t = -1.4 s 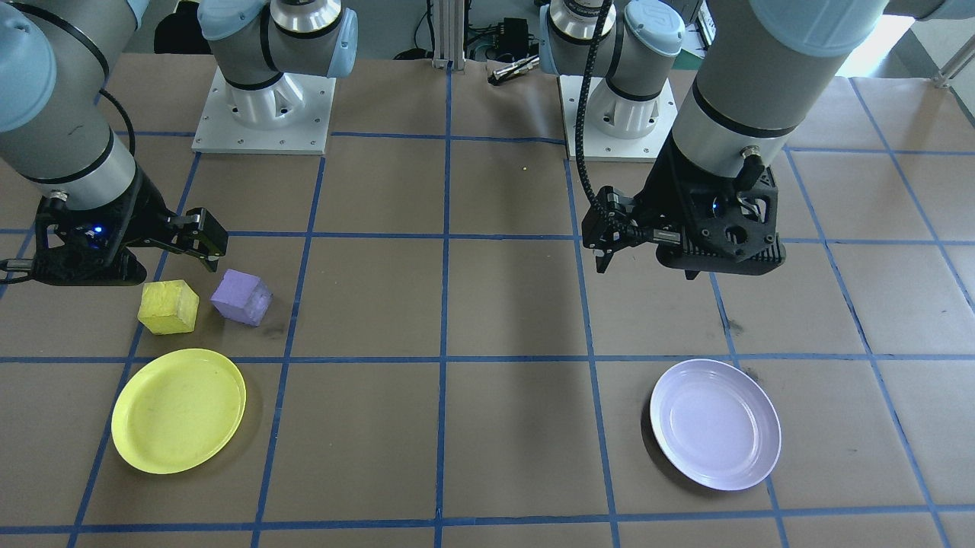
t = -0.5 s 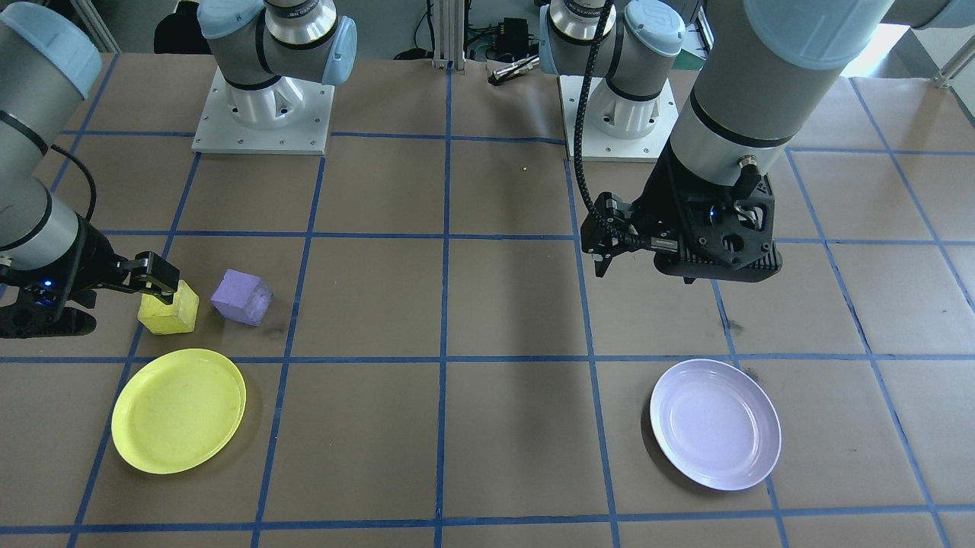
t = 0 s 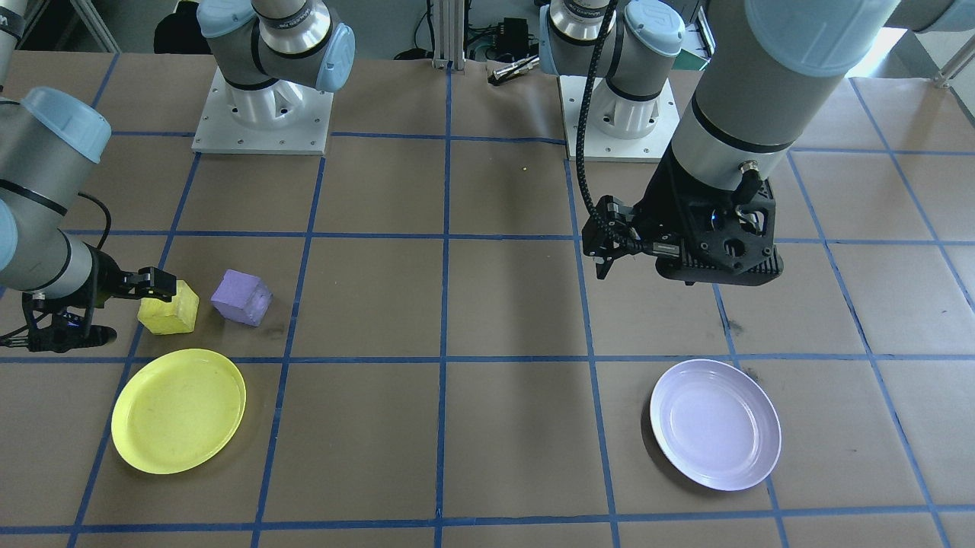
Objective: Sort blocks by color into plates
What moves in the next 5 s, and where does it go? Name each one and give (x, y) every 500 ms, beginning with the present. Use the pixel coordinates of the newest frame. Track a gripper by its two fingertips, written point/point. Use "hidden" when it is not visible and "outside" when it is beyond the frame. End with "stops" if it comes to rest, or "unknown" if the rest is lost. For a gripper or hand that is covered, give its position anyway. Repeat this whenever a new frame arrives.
yellow block: (168, 307) (165, 307) (162, 307) (159, 309) (141, 344) (141, 364) (157, 371) (172, 379) stops
robot's left gripper: (686, 276)/(605, 271) (689, 279)/(607, 276) (699, 271)/(615, 270) (700, 269)/(616, 264) (709, 271)/(624, 267) (712, 276)/(627, 269) (720, 275)/(636, 268) stops
robot's right gripper: (167, 296)/(105, 301) (182, 294)/(124, 303) (170, 303)/(168, 304) (163, 303)/(163, 303) (126, 319)/(126, 319) (167, 377)/(167, 377) (209, 384)/(147, 395) (197, 377)/(132, 387) (211, 330)/(149, 326) (253, 296)/(199, 289) (250, 287)/(232, 285)

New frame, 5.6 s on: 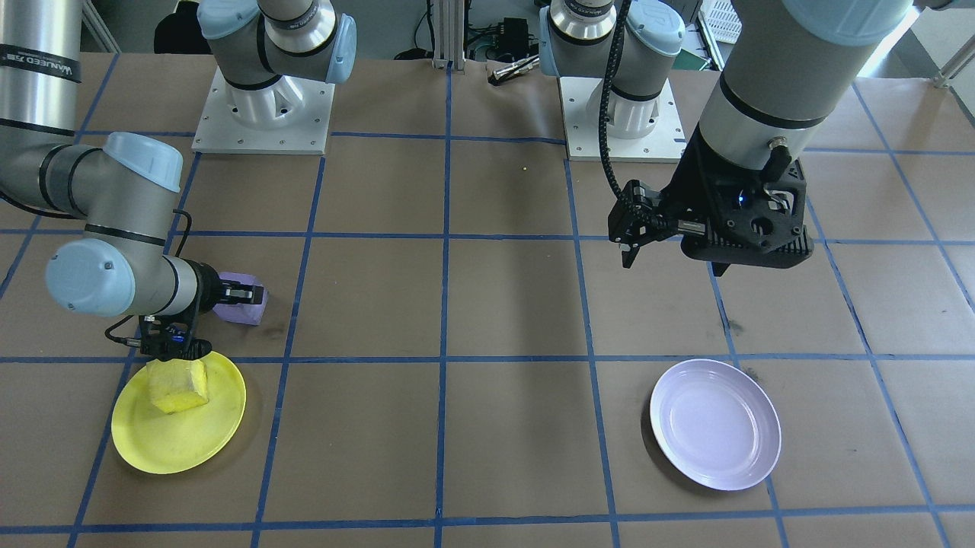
purple block: (239, 298) (319, 304) (399, 310) (461, 315) (480, 319) (499, 323) (507, 324) stops
robot's left gripper: (712, 267)/(629, 259) (713, 263)/(630, 254) (711, 258)/(630, 251) (734, 253)/(654, 247) (743, 253)/(664, 247) (734, 246)/(656, 240) (708, 252)/(637, 248) (624, 275)/(557, 268) (567, 300)/(508, 290) (557, 307)/(500, 295) (540, 324)/(486, 309)
robot's right gripper: (242, 296)/(242, 296) (268, 305)/(268, 305) (385, 293)/(385, 293) (481, 299)/(481, 299) (532, 299)/(478, 292) (523, 305)/(467, 297) (431, 323)/(368, 318) (289, 320)/(213, 325) (243, 302)/(160, 307) (240, 284)/(158, 284) (242, 280)/(159, 280)

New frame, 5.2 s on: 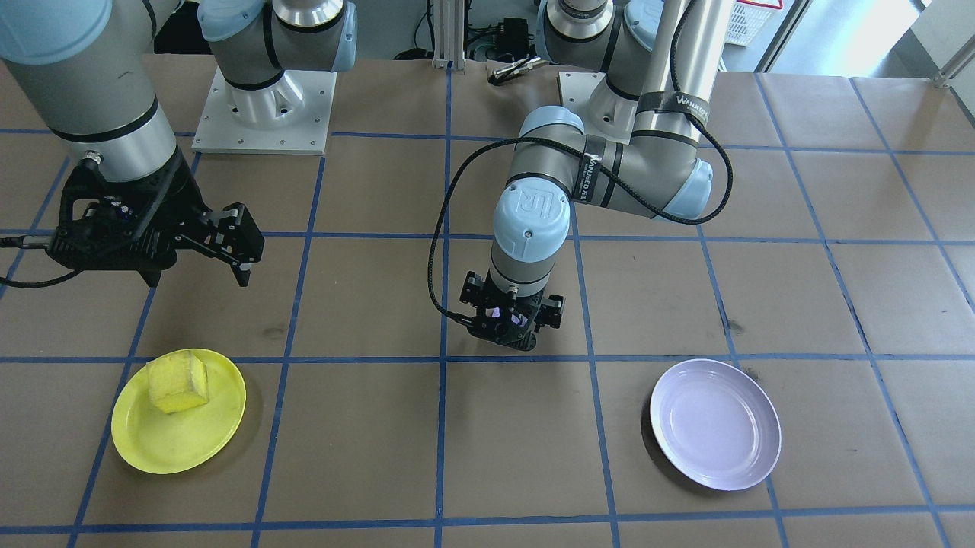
purple block: (507, 324) (507, 324) (508, 324) (510, 323) (535, 331) (614, 359) (693, 387) (724, 405) (721, 415) (716, 419) (708, 412)
robot's left gripper: (534, 326)/(481, 311) (534, 324)/(482, 308) (518, 324)/(495, 317) (508, 325)/(508, 325) (542, 337)/(542, 337) (644, 366)/(644, 366) (724, 387)/(724, 387) (728, 404)/(728, 404) (723, 423)/(723, 423) (746, 419)/(700, 418) (754, 417)/(696, 416)

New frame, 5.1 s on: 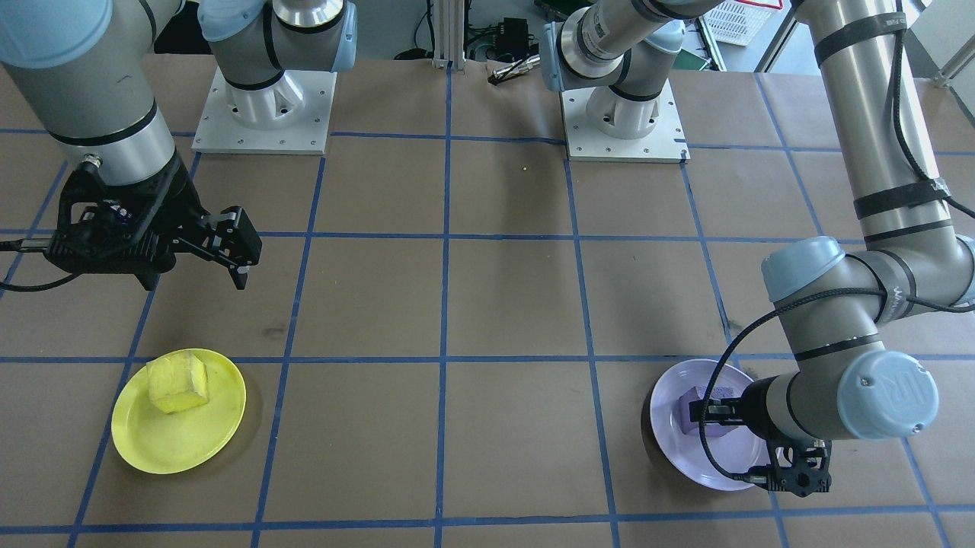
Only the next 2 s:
robot's left gripper: (756, 417)/(697, 416) (792, 392)/(722, 390) (767, 269)/(686, 270) (754, 225)/(670, 228) (747, 224)/(663, 227)
robot's right gripper: (239, 283)/(156, 283) (242, 280)/(159, 281) (257, 260)/(178, 262) (266, 246)/(189, 249) (264, 250)/(188, 253)

